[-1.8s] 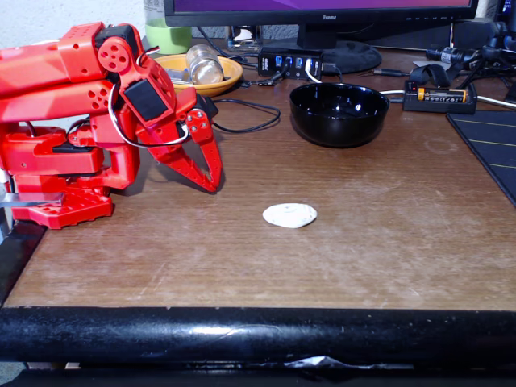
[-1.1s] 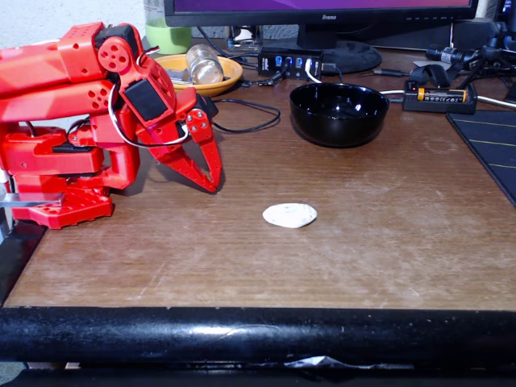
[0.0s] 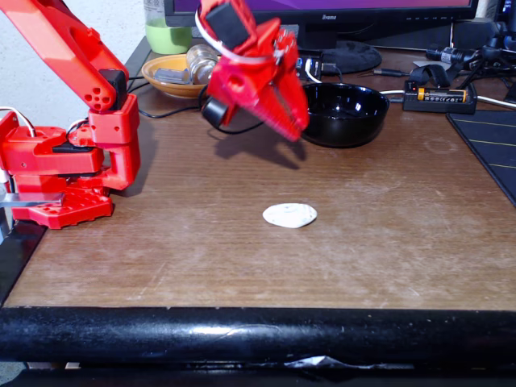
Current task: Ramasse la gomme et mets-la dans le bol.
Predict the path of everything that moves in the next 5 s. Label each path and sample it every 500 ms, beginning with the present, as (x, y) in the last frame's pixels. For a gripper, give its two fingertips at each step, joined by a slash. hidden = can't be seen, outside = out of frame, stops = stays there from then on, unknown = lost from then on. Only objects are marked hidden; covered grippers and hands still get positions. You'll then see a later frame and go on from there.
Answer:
red robot gripper: (296, 138)/(304, 127) (315, 136)/(323, 116) (315, 140)/(327, 114) (276, 152)/(289, 127) (232, 168)/(247, 145) (256, 184)/(272, 162) (284, 201)/(302, 177) (306, 209)/(326, 185) (314, 221)/(335, 195) (298, 231)/(319, 205) (294, 236)/(316, 210)

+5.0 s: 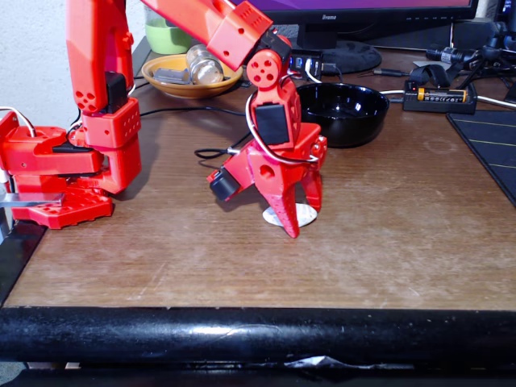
white oval eraser: (290, 215) (292, 213) (294, 211) (308, 189) (334, 128) (385, 105) (323, 76) (281, 59) (302, 48) (326, 61) (336, 72)
red robot gripper: (294, 236)/(316, 210) (293, 231)/(313, 206) (292, 226)/(310, 202) (301, 204)/(320, 178) (327, 144)/(351, 118) (376, 122)/(403, 100) (317, 90)/(339, 68) (276, 72)/(293, 50) (298, 59)/(312, 39) (322, 72)/(337, 53) (331, 81)/(346, 64)

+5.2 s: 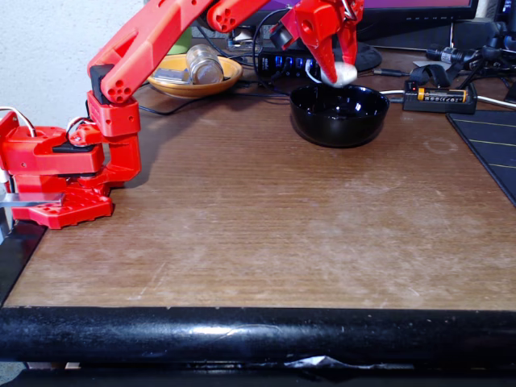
red robot gripper: (333, 81)/(349, 65) (339, 74)/(345, 69) (352, 44)/(356, 40) (311, 61)/(315, 56) (251, 107)/(253, 102) (239, 132)/(241, 126) (225, 165)/(228, 160) (212, 191)/(216, 186) stops

